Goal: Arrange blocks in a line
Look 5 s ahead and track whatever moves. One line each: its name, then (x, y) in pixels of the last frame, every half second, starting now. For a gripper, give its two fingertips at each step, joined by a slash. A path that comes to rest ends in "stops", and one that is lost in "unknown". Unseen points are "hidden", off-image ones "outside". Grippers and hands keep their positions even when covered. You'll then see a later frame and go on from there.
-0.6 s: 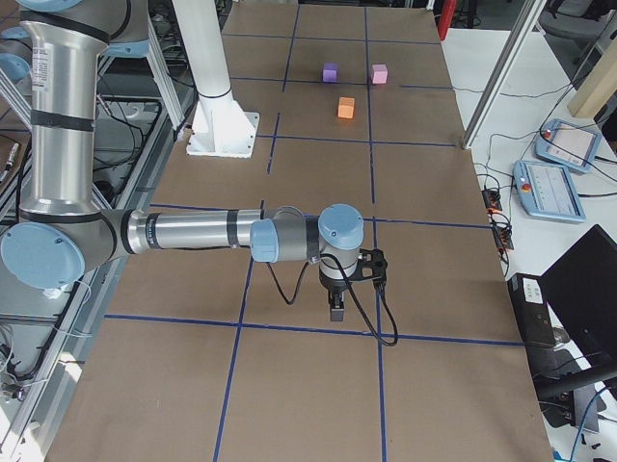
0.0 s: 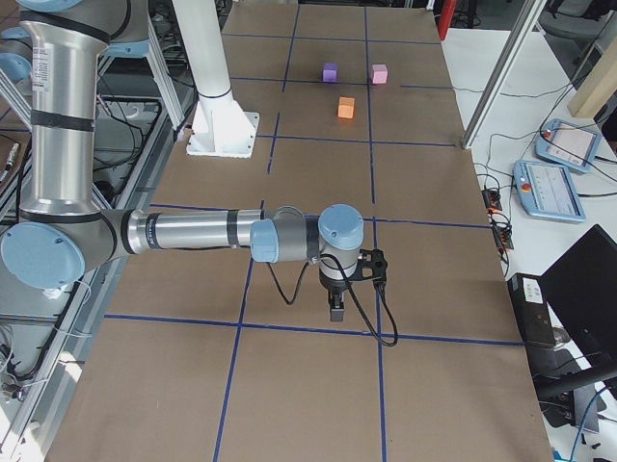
orange block: (346, 108) (346, 108) (346, 108) (346, 108) (346, 108) (347, 105) (353, 87) (358, 72) stops
right gripper: outside outside outside (357, 94)/(357, 85) (352, 104)/(352, 95) (349, 111)/(349, 101) (354, 93)/(355, 83) (359, 76)/(360, 67) (363, 65)/(363, 57) (367, 55)/(367, 47) outside

